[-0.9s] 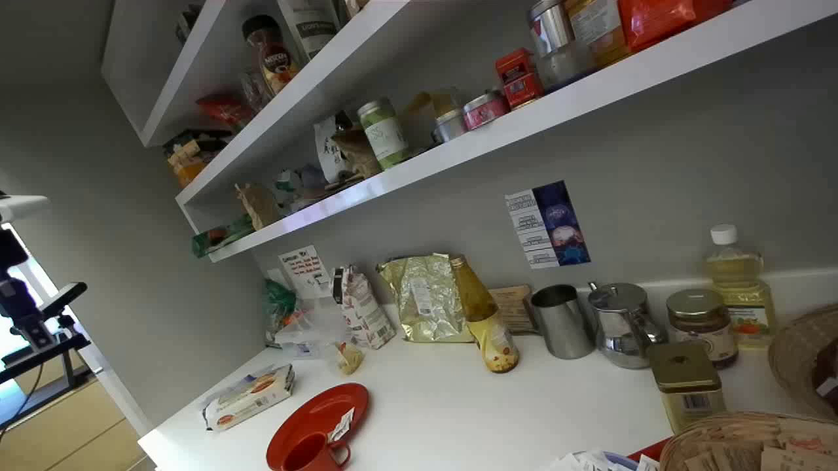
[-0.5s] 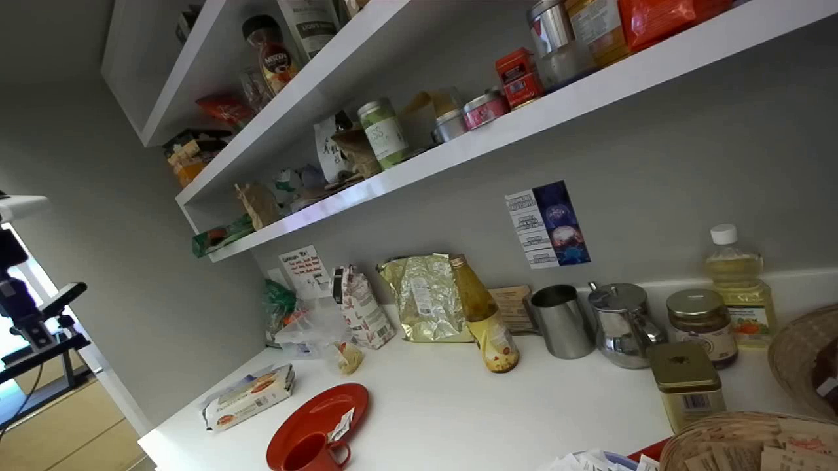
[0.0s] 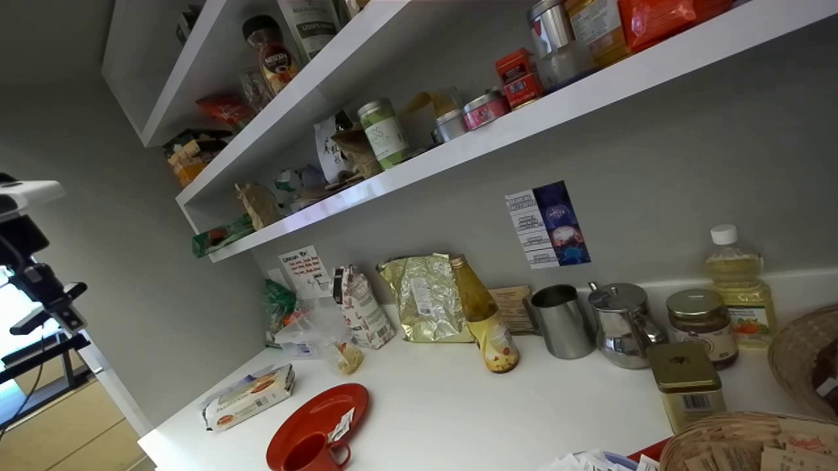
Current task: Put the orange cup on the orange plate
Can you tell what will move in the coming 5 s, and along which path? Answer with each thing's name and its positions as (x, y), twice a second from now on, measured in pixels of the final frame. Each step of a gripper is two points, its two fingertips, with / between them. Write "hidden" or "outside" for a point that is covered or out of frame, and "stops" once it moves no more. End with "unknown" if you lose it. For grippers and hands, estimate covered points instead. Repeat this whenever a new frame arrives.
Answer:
gripper: (80, 328)/(70, 319) (168, 332)/(155, 319) (220, 382)/(207, 364) (247, 423)/(237, 400) (279, 440)/(273, 415) (294, 462)/(292, 436) (308, 466)/(309, 438) outside/(313, 453) outside outside outside

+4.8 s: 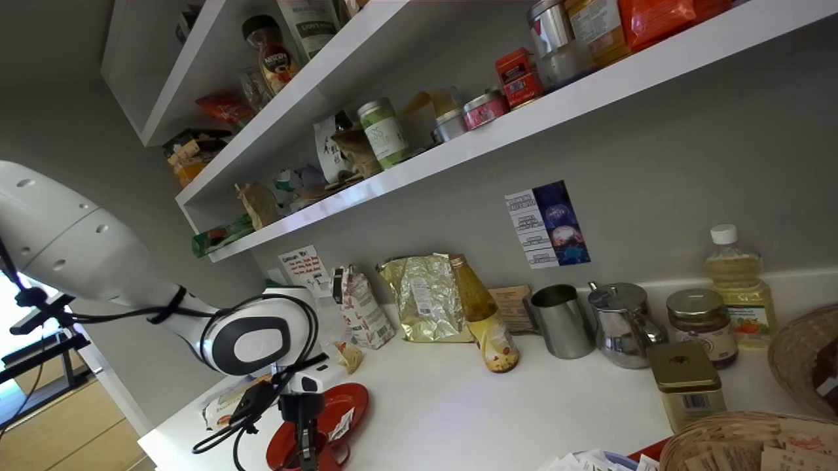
orange cup: (314, 464) (323, 441) (304, 384) (287, 361) (295, 381) (308, 404) (310, 409) stops
gripper: outside (325, 458)/(325, 456) (312, 391)/(312, 390) (291, 364)/(291, 363) (302, 383)/(301, 382) (315, 414)/(314, 413) (318, 413)/(318, 412) (316, 420)/(316, 419) (319, 423)/(317, 420) (320, 424)/(317, 416) (319, 398)/(315, 383)

